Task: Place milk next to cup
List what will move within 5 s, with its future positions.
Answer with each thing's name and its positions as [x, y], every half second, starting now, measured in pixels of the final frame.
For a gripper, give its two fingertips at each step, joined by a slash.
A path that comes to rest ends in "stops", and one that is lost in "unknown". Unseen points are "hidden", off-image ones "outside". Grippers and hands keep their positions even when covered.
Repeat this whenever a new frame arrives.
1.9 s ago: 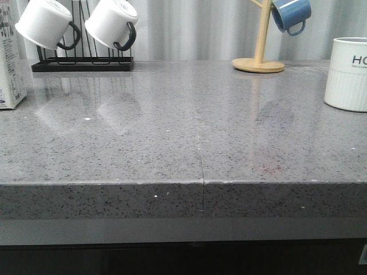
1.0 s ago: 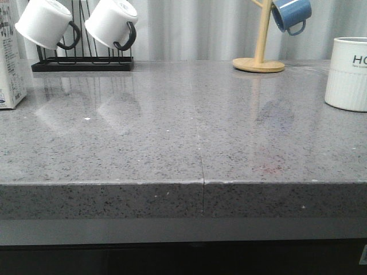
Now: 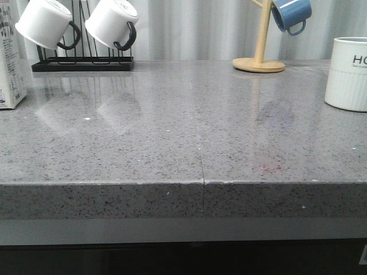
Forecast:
white HOME mug: [357, 74] [357, 74] [357, 74] [361, 74] [360, 62] [306, 51] [231, 50] [204, 71] [200, 76] stops
robot's right gripper: outside outside outside outside outside [348, 50]/[352, 50] [258, 47]/[262, 47] [229, 70]/[233, 70] [227, 79]/[241, 79] [285, 85]/[290, 85] outside

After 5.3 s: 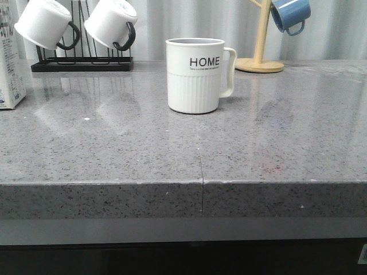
blue and white milk carton: [1, 53] [1, 53] [1, 53] [1, 53] [1, 53] [1, 53] [0, 47] [16, 19] [88, 24] [125, 45] [133, 51]
robot's left gripper: outside outside outside outside outside outside/[12, 23] outside/[18, 39] outside [99, 2]/outside [142, 34]/[169, 30] [139, 46]/[178, 38]

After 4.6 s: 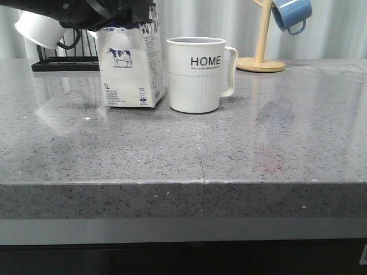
robot's left gripper: [145, 39]/[172, 35] [140, 50]/[182, 41] [115, 51]/[155, 45] [19, 12]/[20, 12] outside outside outside outside stops

